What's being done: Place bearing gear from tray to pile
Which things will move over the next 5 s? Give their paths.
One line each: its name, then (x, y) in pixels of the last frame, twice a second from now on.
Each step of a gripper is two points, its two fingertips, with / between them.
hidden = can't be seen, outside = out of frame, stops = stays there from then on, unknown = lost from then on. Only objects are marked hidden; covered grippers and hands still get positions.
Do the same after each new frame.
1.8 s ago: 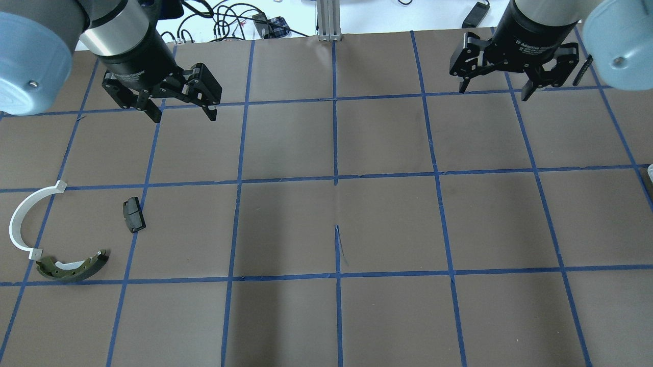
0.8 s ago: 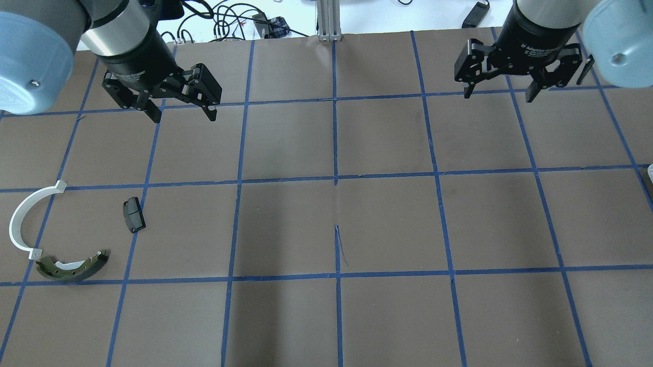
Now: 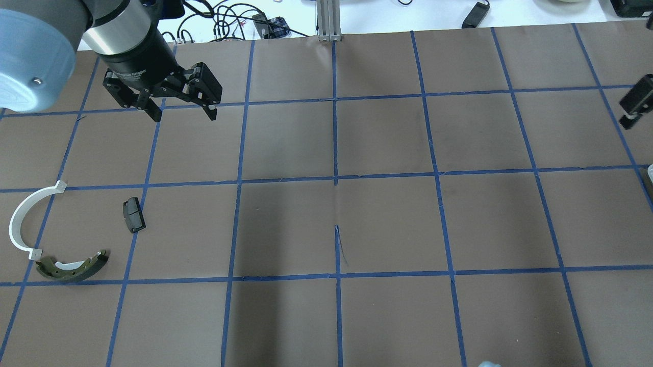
small black bearing gear: hidden hidden hidden hidden hidden hidden hidden hidden hidden (534, 141) (474, 139)
robot's right gripper: (627, 123)/outside outside outside outside outside outside outside outside outside (577, 146)/(585, 140) (439, 140)/(449, 139)

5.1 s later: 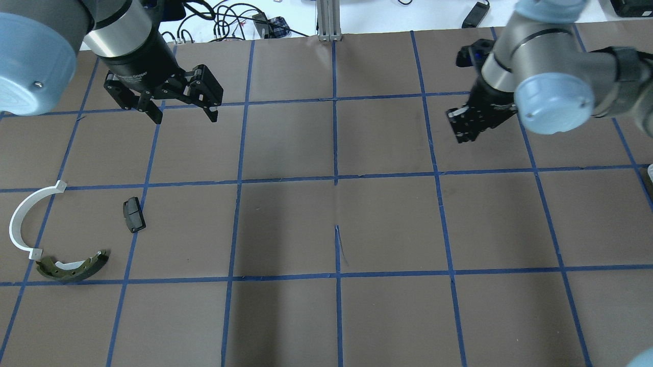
small black bearing gear: (464, 139) (363, 164) (350, 177) (340, 187) (340, 187) (340, 187) (340, 187) (340, 187) (340, 187) (335, 184) (293, 169)
robot's left gripper: (163, 120)/(214, 118) (163, 120)/(214, 118) (164, 120)/(214, 118) (169, 122)/(218, 120) (224, 129)/(269, 127) (289, 148)/(329, 145) (316, 175)/(353, 169) (317, 184)/(352, 179) (322, 187)/(349, 183) (331, 188)/(341, 187) (292, 172)/(302, 171)
robot's right gripper: (426, 142)/(436, 142) (357, 166)/(366, 167) (338, 184)/(347, 185) (337, 175)/(364, 176) (408, 139)/(446, 134) (542, 135)/(578, 123) outside outside outside outside outside

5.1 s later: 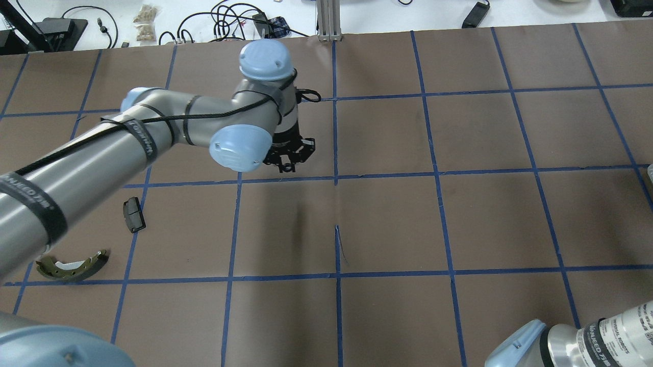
small black bearing gear: (287, 167) (192, 165) (129, 190) (85, 211) (86, 214) (87, 217) (88, 219) (88, 219) (88, 219) (88, 219) hidden
small black bearing gear: hidden hidden hidden (581, 162) (491, 169) (401, 175) (334, 181) stops
robot's left gripper: (282, 169)/(292, 169) (189, 165)/(199, 165) (107, 186)/(117, 187) (81, 214)/(90, 215) (78, 202)/(102, 204) (90, 177)/(124, 180) (121, 169)/(157, 170) (156, 163)/(194, 162) (220, 154)/(259, 151) (291, 174)/(328, 170) (319, 187)/(348, 183)
robot's right gripper: outside outside outside (574, 157)/(584, 157) (444, 151)/(454, 152) (355, 163)/(364, 165) (332, 179)/(343, 181) (342, 139)/(376, 145) (415, 104)/(462, 108) (457, 116)/(513, 118) (459, 122)/(515, 124)

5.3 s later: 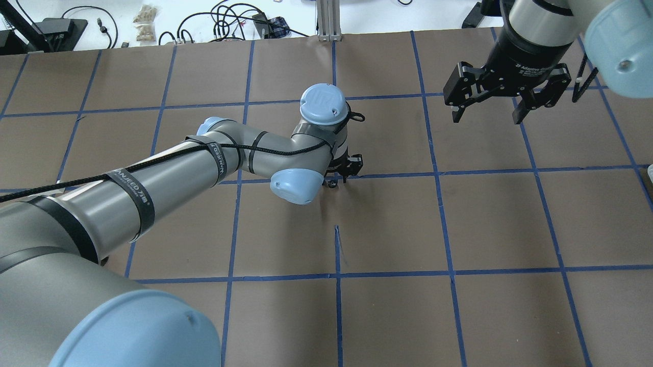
small black bearing gear: (333, 183) (327, 181) (287, 172) (170, 183) (104, 207) (101, 214) stops
robot's left gripper: (322, 181)/(344, 178) (328, 179)/(335, 178) (285, 165)/(292, 164) (170, 177)/(177, 178) (103, 201)/(109, 202) (102, 209)/(108, 210) (96, 208)/(111, 211) (83, 183)/(118, 191) (138, 133)/(182, 133) (185, 125)/(236, 125) (137, 115)/(189, 113)

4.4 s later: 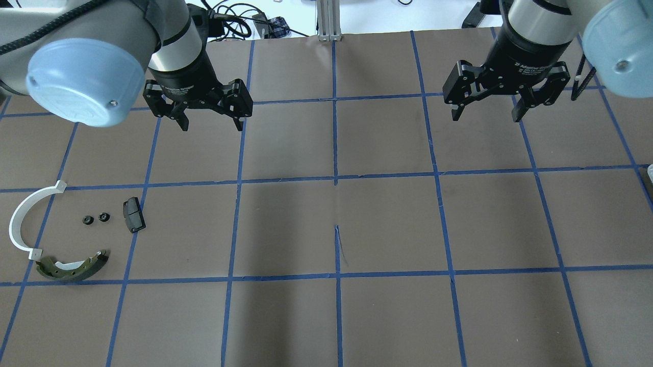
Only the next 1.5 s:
robot's left gripper: (188, 126)/(237, 126) (147, 116)/(199, 114) (120, 113)/(174, 109) (117, 111)/(172, 104)

